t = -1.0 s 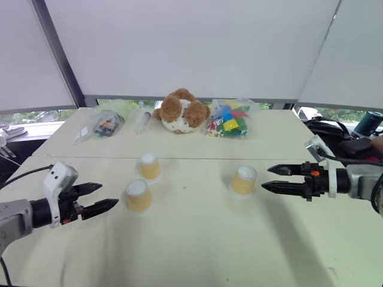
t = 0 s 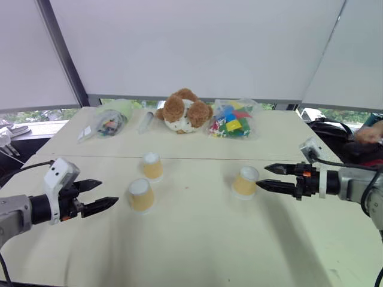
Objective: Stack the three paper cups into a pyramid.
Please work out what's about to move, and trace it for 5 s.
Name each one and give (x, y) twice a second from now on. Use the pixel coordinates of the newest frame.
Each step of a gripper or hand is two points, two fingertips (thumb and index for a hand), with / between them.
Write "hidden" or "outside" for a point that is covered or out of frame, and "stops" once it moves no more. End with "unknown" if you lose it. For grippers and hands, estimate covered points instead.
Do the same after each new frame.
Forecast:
tan paper cup: (141, 196) (142, 196) (158, 197) (184, 198) (195, 200) (196, 202) (199, 202) stops
tan paper cup: (153, 167) (153, 167) (154, 167) (156, 166) (156, 166) (156, 166) (159, 166) (158, 167) (150, 179) (167, 194) (174, 196)
left gripper: (119, 198)/(102, 182) (142, 195)/(129, 176) (169, 196)/(158, 177) (196, 197)/(184, 180) (194, 197)/(182, 180) (162, 193)/(148, 174) (159, 161)/(144, 148) (168, 164)/(155, 151) (160, 174)/(149, 161) (177, 190)/(166, 176) (184, 191)/(174, 177)
right gripper: (256, 182)/(264, 167) (237, 197)/(243, 177) (236, 203)/(242, 183) (242, 208)/(248, 186) (245, 211)/(252, 190) (245, 209)/(253, 189) (240, 202)/(247, 181) (240, 204)/(248, 184) (244, 201)/(252, 182) (243, 202)/(249, 182) (242, 202)/(248, 183)
bystander's hand: (358, 141)/(355, 137) (354, 127)/(351, 129) (362, 132)/(358, 134) (369, 133)/(365, 133) (371, 129)/(365, 129) (369, 118)/(360, 121) (380, 121)/(366, 127) (378, 130)/(364, 136) (377, 135)/(365, 135) (381, 138)/(376, 135) (381, 140)/(373, 138)

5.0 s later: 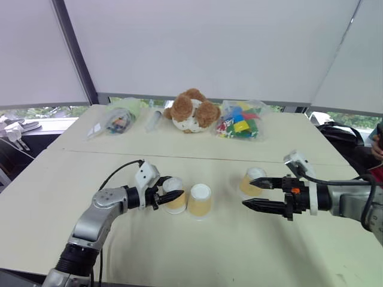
tan paper cup: (253, 184) (252, 184) (253, 184) (250, 184) (251, 184) (252, 184) (251, 184) (223, 173) (196, 161) (185, 169) (181, 178)
left gripper: (184, 191)/(174, 177) (185, 197)/(172, 177) (154, 201)/(142, 177) (157, 198)/(144, 173) (159, 202)/(146, 176) (154, 204)/(143, 178) (155, 205)/(143, 179) (149, 210)/(136, 185) (142, 215)/(130, 190) (145, 215)/(132, 191) (147, 214)/(132, 191)
right gripper: (242, 202)/(248, 183) (242, 200)/(250, 182) (251, 169)/(266, 157) (251, 169)/(266, 158) (257, 165)/(272, 155) (250, 172)/(264, 162) (243, 179)/(258, 169) (215, 169)/(229, 156) (187, 158)/(201, 143) (176, 167)/(190, 150) (171, 175)/(185, 157)
bystander's hand: (381, 140)/(373, 138) (380, 141)/(370, 138) (382, 142)/(375, 139) (379, 139)/(369, 137) (380, 139)/(369, 138) (380, 140)/(370, 138) (380, 140)/(370, 138) (379, 137)/(367, 136) (379, 133)/(364, 135) (381, 136)/(373, 135) (382, 137)/(377, 135)

